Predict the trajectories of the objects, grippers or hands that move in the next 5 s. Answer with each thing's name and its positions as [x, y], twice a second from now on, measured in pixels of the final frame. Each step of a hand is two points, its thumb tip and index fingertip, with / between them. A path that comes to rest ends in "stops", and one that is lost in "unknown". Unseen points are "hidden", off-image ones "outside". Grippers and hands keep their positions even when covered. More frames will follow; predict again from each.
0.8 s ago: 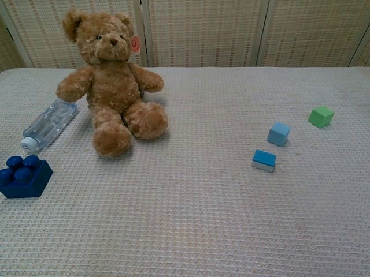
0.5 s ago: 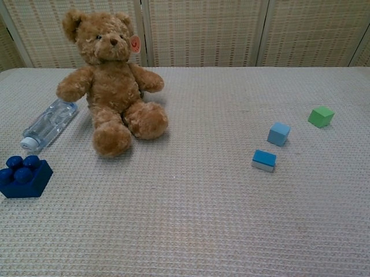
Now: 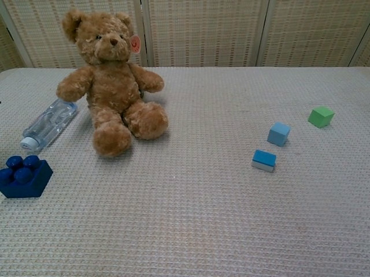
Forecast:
five-fingered robot hand: outside outside [53, 103]/[47, 62] [69, 102]/[63, 66] [77, 101]/[71, 72] [74, 97]/[68, 77] [73, 104]/[68, 88] [75, 103]/[69, 85] [77, 99]/[72, 82] [77, 103]/[72, 85] [69, 104]/[69, 75]

